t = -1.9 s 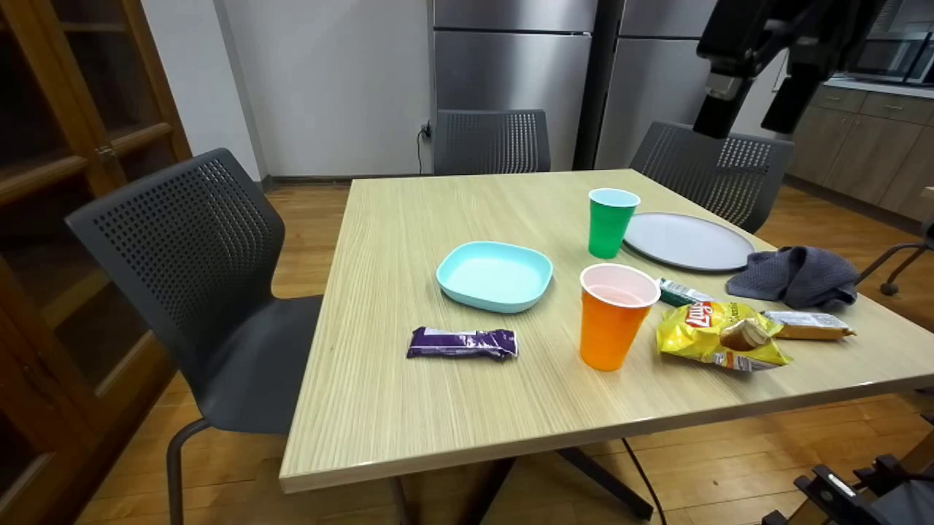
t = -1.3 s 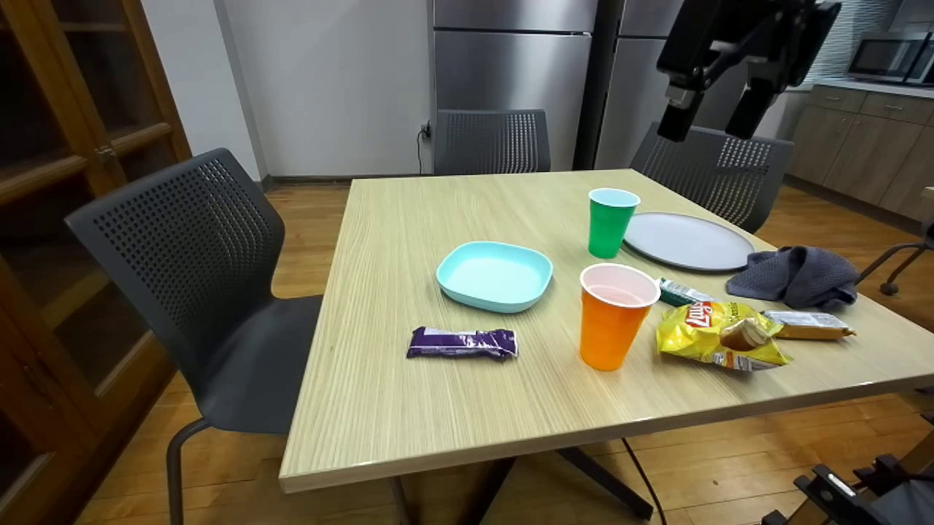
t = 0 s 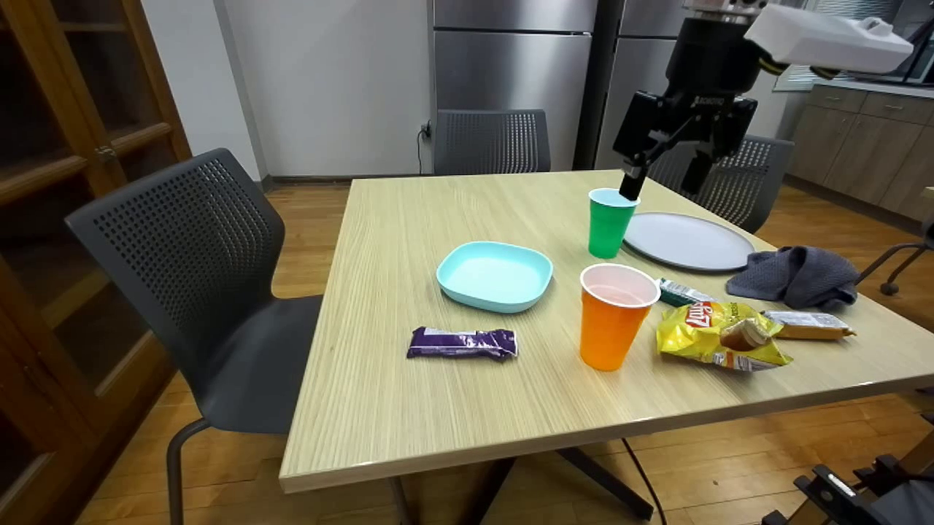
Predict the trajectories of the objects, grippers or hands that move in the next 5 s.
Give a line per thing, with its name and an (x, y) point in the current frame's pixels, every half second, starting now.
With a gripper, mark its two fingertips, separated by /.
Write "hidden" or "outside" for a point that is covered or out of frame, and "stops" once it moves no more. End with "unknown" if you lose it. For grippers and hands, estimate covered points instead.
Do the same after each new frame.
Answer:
orange plastic cup: (614, 315) (614, 315) (614, 315) (614, 315) (614, 315) (614, 315) (616, 314) (623, 312) (621, 307) (601, 268) (592, 201)
gripper: (685, 190)/(632, 197) (693, 216)/(640, 225) (695, 237)/(643, 248) (694, 248)/(644, 261) (691, 253)/(642, 268) (686, 263)/(639, 280) (680, 275)/(645, 290) (665, 285)/(657, 289) (653, 279)/(651, 280) (627, 246)/(624, 246) (621, 169)/(618, 168)

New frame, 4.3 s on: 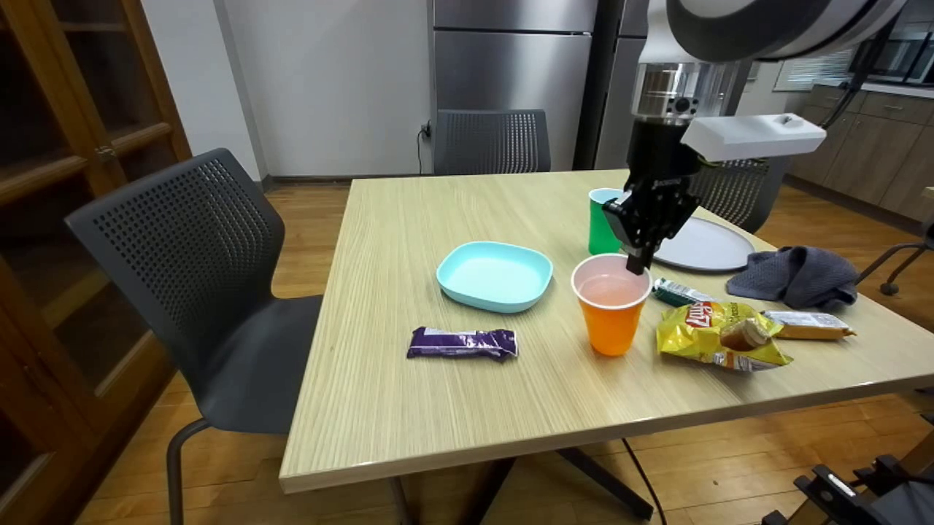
orange plastic cup: (611, 302) (588, 229) (599, 169) (615, 121) (638, 106) (666, 112) (684, 128) (684, 155) (671, 177) (661, 193) (660, 201)
gripper: (640, 272)/(637, 272) (619, 203)/(616, 203) (628, 138)/(625, 137) (653, 91)/(650, 90) (674, 83)/(671, 82) (697, 92)/(695, 91) (731, 106)/(729, 105) (722, 138)/(720, 137) (695, 166)/(693, 165) (688, 179)/(686, 178) (685, 187)/(683, 186)

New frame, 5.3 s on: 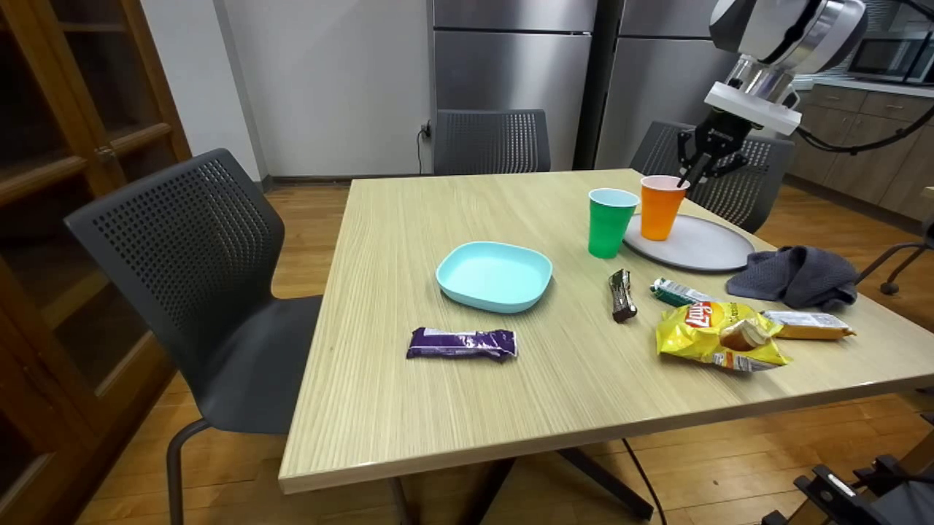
gripper: (689, 192)/(680, 188) (702, 185)/(670, 171) (711, 141)/(668, 123) (686, 133)/(641, 116) (691, 135)/(647, 118) (691, 138)/(646, 122) (683, 161)/(638, 145) (683, 174)/(636, 162) (676, 190)/(629, 179) (669, 205)/(622, 197) (658, 214)/(621, 207)

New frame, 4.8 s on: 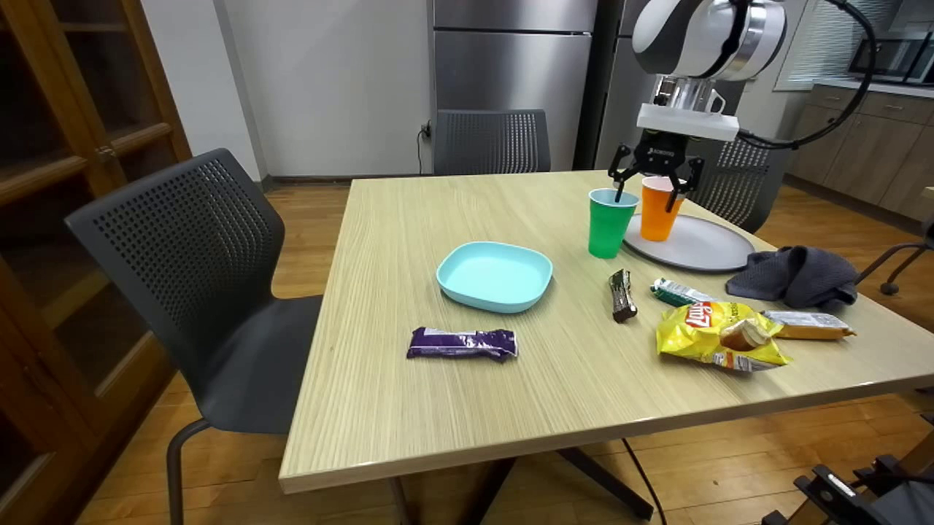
green plastic cup: (610, 222) (612, 222) (612, 220) (609, 218) (606, 204) (610, 170) (620, 138) (644, 114) (681, 103) (704, 117) (716, 143)
gripper: (666, 211)/(619, 203) (648, 215)/(628, 212) (637, 213)/(635, 212) (634, 211)/(632, 211) (630, 198)/(627, 198) (636, 166)/(634, 165) (645, 133)/(643, 132) (671, 109)/(669, 108) (709, 97)/(707, 96) (740, 104)/(737, 103) (743, 142)/(741, 141)

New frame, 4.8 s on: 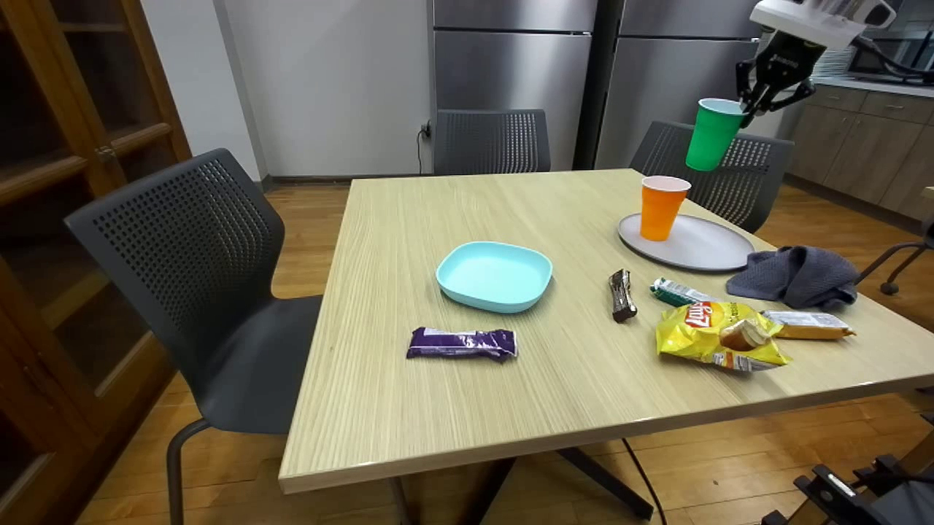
green plastic cup: (714, 133) (719, 159) (719, 176) (718, 193) (718, 207) (719, 213) (721, 219) stops
gripper: (742, 128)/(740, 127) (747, 154)/(744, 153) (745, 177)/(743, 176) (744, 191)/(742, 190) (744, 202)/(742, 201) (745, 205)/(743, 204) (747, 210)/(738, 206) (756, 206)/(719, 193) (765, 177)/(715, 162) (746, 173)/(693, 160) (707, 193)/(654, 183)

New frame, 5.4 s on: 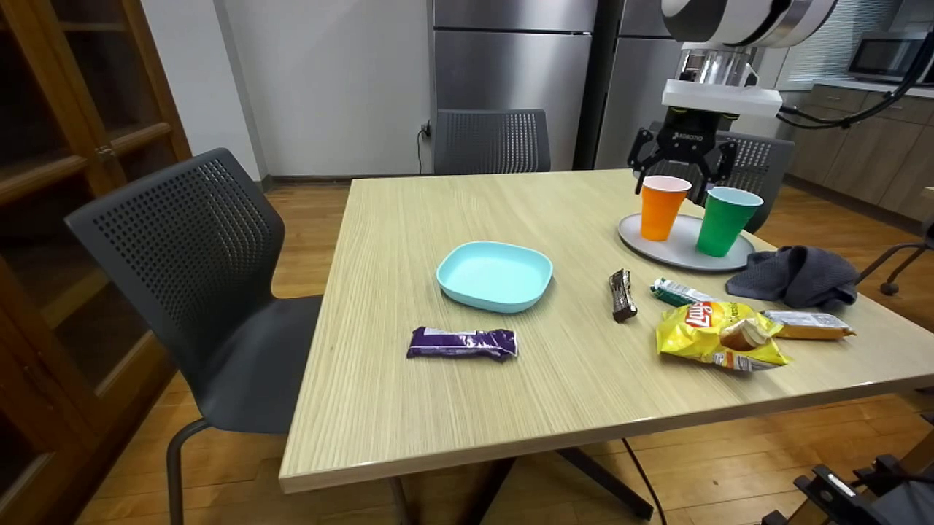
dark brown snack bar: (622, 295) (622, 295) (622, 295) (622, 295) (622, 295) (622, 295) (622, 295) (623, 295) (629, 294) (627, 279) (625, 261)
gripper: (693, 203)/(640, 195) (694, 202)/(640, 194) (694, 203)/(641, 195) (689, 226)/(636, 220) (681, 251)/(628, 248) (669, 276)/(617, 275) (656, 287)/(606, 288) (646, 294)/(610, 294) (632, 297)/(624, 297) (631, 284)/(624, 284) (623, 261)/(616, 261)

